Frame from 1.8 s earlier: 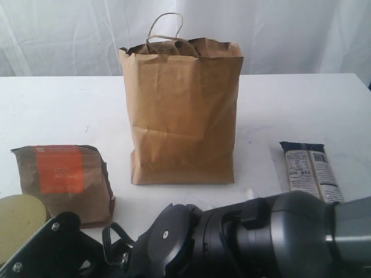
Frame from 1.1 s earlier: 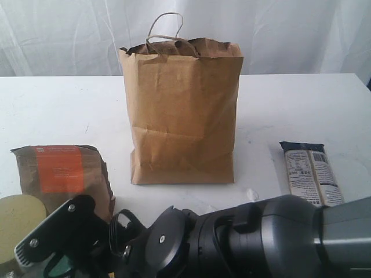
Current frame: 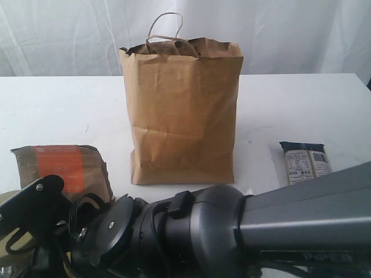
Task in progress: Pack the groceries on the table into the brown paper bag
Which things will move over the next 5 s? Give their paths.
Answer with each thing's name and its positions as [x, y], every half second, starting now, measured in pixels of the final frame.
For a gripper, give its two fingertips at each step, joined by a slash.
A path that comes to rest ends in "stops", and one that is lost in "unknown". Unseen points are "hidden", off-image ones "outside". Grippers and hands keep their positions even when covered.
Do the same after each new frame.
clear jar with gold lid: [30, 251] [36, 238] [38, 236] [31, 226] [51, 203] [87, 86] [136, 3] hidden [191, 10] [177, 28] [185, 36]
brown pouch with orange label: [65, 186] [69, 182] stops
robot's right gripper: outside/[64, 234] [15, 274]/[73, 226] [16, 272]/[68, 229] outside/[51, 206] [34, 223]/[90, 175] [19, 64]/[104, 19] outside outside outside [154, 38]/[190, 22] [171, 47]/[209, 36]

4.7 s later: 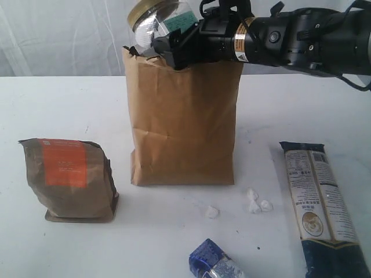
clear jar with gold lid: [173, 34] [180, 36] [174, 38] [168, 44] hidden hidden [165, 93] stops
robot's right gripper: [158, 45]/[194, 29] [160, 44]/[197, 33] [163, 46]/[200, 39] [160, 40]/[198, 40] [143, 67]/[181, 66] [139, 66]/[177, 67] [146, 25]/[189, 20] outside outside outside outside

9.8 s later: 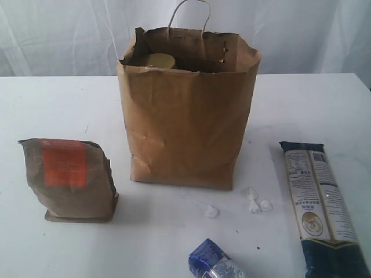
brown pouch with orange label: [70, 180] [70, 180] [70, 180] [70, 180] [71, 181] [75, 181] [76, 185] [68, 166] [54, 131] [41, 96] [90, 29]
robot's left gripper: outside [19, 28]/[20, 30] [58, 27]/[72, 60] [60, 71]/[71, 104] [86, 121]/[90, 164] [88, 130]/[97, 166] [91, 146]/[97, 181] [88, 153]/[94, 175] [77, 104]/[89, 117] [38, 29]/[54, 37] outside

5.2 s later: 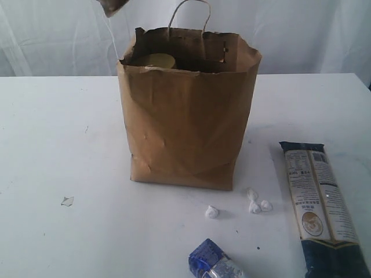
brown pouch with orange label: [110, 2] [183, 9] [191, 25] [199, 40] [202, 46] [223, 92] stops
robot's left gripper: outside outside outside outside outside/[229, 5] outside/[237, 4] outside outside outside outside outside

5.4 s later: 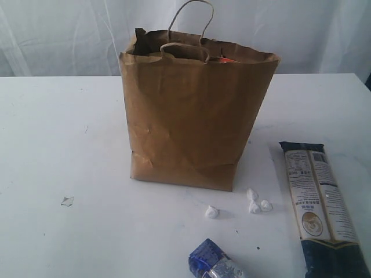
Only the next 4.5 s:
robot's right gripper: outside outside outside outside outside [325, 162]/[341, 162] [296, 157]/[345, 162] [295, 156]/[344, 155] [288, 168]/[338, 166] [282, 183]/[332, 183]

